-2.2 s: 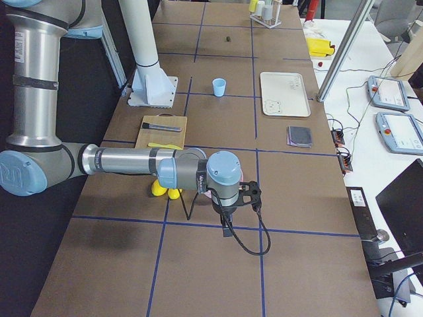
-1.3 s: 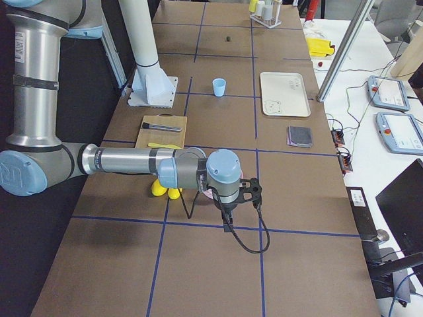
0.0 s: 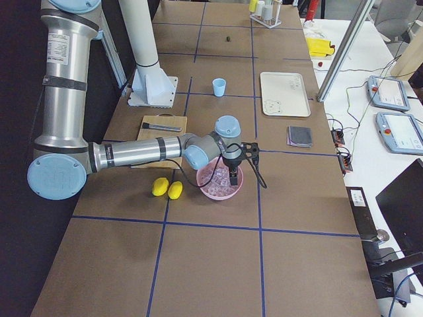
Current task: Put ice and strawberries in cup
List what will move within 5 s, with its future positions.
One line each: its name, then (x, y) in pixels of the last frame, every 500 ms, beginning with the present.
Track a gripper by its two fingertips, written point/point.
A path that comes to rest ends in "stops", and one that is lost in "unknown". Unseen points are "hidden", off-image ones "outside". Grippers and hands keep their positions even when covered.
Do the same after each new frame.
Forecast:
clear ice cube: (223, 189) (223, 189) (223, 189) (223, 188) (223, 185) (224, 183) (225, 177) (231, 153) (236, 129) (235, 106) (230, 84)
robot's right gripper: (234, 165)/(234, 183) (228, 172)/(226, 188) (226, 174)/(224, 190) (226, 174)/(224, 189) (225, 177)/(223, 190) (224, 181)/(224, 186) (228, 173)/(228, 178) (236, 154)/(236, 159) (237, 126)/(238, 131) (232, 97)/(234, 101) (228, 77)/(228, 80)

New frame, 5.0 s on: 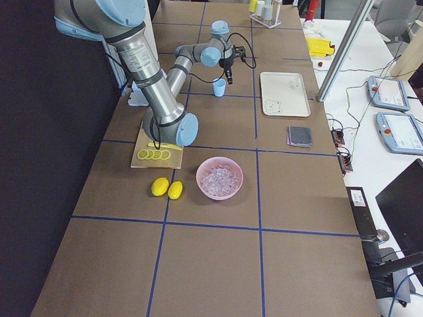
clear ice cube: (230, 83) (226, 82) (223, 81) (221, 81) hidden hidden hidden hidden hidden hidden hidden
robot's right gripper: (227, 77)/(228, 80) (222, 79)/(222, 82) (221, 78)/(221, 81) (220, 76)/(221, 82) (221, 72)/(223, 82) (234, 82)/(237, 93) (242, 107)/(250, 119) (237, 140)/(245, 156) (230, 155)/(235, 172) (225, 158)/(230, 174) (220, 159)/(226, 175)

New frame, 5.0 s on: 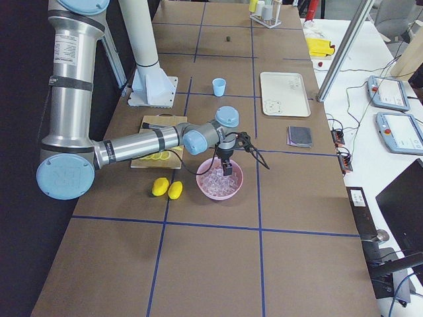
clear ice cube: (225, 179) (225, 179) (225, 179) (225, 178) (225, 175) (226, 171) (229, 150) (232, 123) (229, 106) (223, 93) (217, 81)
robot's right gripper: (220, 159)/(226, 175) (218, 161)/(224, 176) (218, 164)/(223, 178) (218, 166)/(222, 178) (218, 170)/(221, 176) (221, 166)/(223, 171) (230, 148)/(232, 154) (234, 120)/(235, 125) (224, 92)/(224, 96) (220, 76)/(220, 80) (218, 77)/(217, 80)

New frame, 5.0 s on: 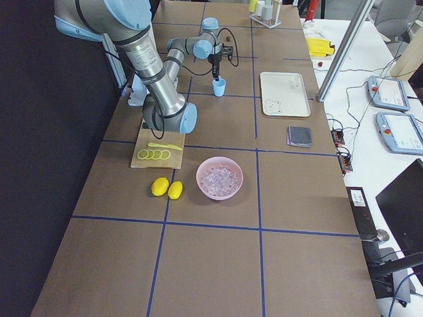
robot's right gripper: (218, 77)/(217, 81) (218, 71)/(217, 81) (223, 81)/(224, 92) (227, 105)/(231, 118) (221, 139)/(228, 154) (217, 156)/(223, 172) (219, 165)/(224, 180) (217, 170)/(222, 184) (214, 171)/(218, 185) (213, 172)/(216, 184) (213, 175)/(215, 180)

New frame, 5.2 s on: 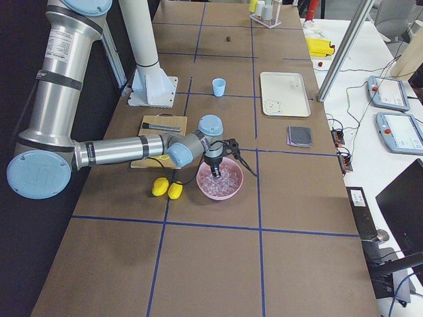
clear ice cube: (217, 177) (230, 151) (237, 125) (233, 103) (229, 80) (224, 78) (220, 81) hidden hidden hidden hidden
robot's right gripper: (214, 172)/(216, 178) (225, 152)/(227, 158) (237, 117)/(239, 122) (232, 89)/(233, 93) (230, 75)/(230, 79) (222, 75)/(222, 78) (220, 78)/(220, 82) (219, 76)/(220, 83) (227, 76)/(229, 87) (248, 100)/(253, 112) (252, 139)/(262, 155)

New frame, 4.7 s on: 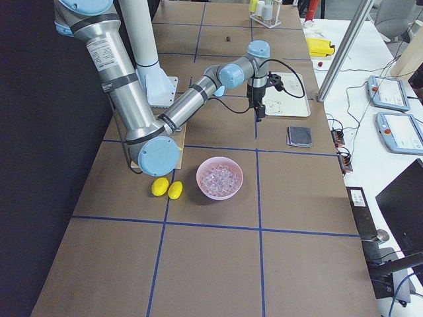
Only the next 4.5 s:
robot's left gripper: outside outside outside outside (240, 6)/(238, 11) (238, 21)/(236, 27) (235, 31)/(233, 37) (234, 33)/(232, 39) (232, 34)/(230, 40) (229, 34)/(227, 39)
robot's right gripper: (253, 117)/(261, 131) (244, 161)/(254, 179) (216, 201)/(219, 225) (214, 203)/(215, 228) stops

